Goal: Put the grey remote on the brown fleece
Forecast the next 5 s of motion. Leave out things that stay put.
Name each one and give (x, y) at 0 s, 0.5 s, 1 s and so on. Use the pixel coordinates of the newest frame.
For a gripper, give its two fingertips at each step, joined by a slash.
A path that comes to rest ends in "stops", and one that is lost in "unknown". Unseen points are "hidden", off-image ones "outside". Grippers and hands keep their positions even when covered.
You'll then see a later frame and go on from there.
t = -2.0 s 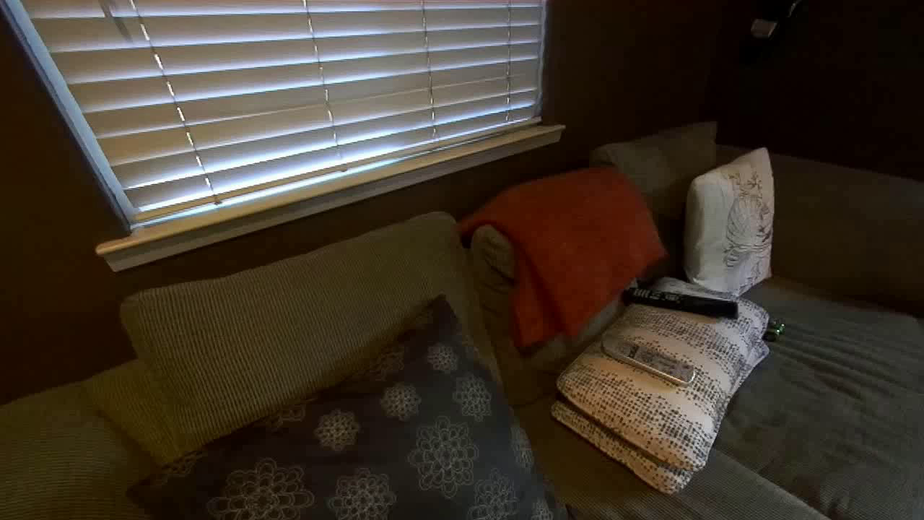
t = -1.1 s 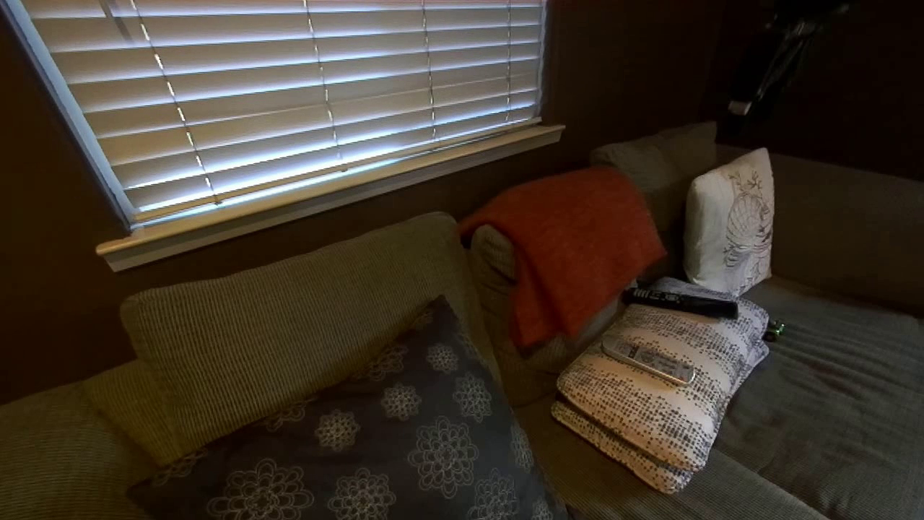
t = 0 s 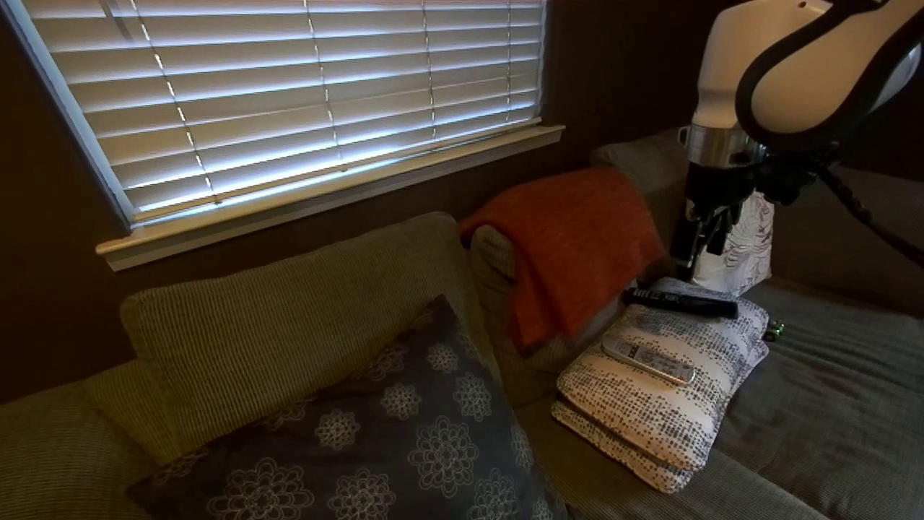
gripper: (712, 253)/(685, 276) (713, 255)/(686, 278) (718, 288)/(694, 314) (702, 313)/(683, 341) (685, 323)/(666, 351) (673, 333)/(654, 359) (667, 340)/(648, 367) (662, 343)/(642, 369) (660, 350)/(644, 371) stops

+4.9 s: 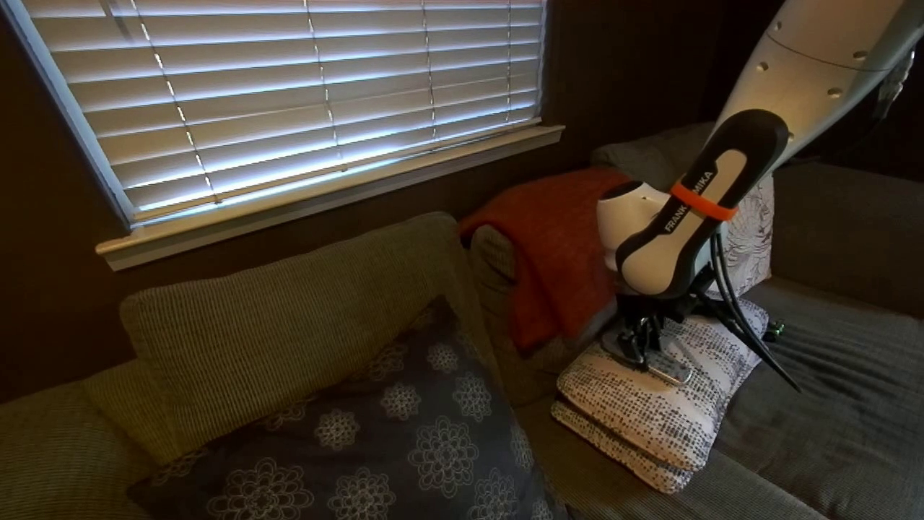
grey remote: (647, 358) (649, 338) (648, 290) (621, 231) (591, 192) (584, 178) (573, 171) (558, 171) (543, 172) (527, 181) (520, 193)
gripper: (655, 352)/(643, 367) (657, 330)/(646, 346) (660, 284)/(649, 300) (630, 223)/(618, 238) (598, 178)/(585, 191) (593, 173)/(579, 185) (585, 153)/(570, 165) (565, 149)/(550, 159) (553, 162)/(538, 173) (539, 176)/(525, 187) (528, 192)/(514, 203)

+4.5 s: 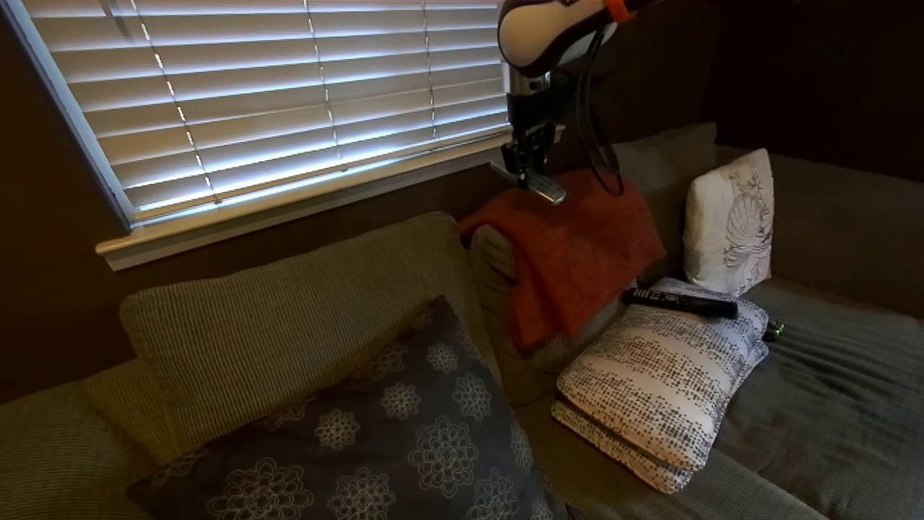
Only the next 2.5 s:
grey remote: (527, 181) (520, 192) (514, 203) (511, 211) stops
gripper: (540, 175)/(525, 186) (529, 191)/(515, 202) (523, 201)/(510, 213) (522, 207)/(509, 219) (526, 201)/(504, 220) (522, 195)/(499, 215)

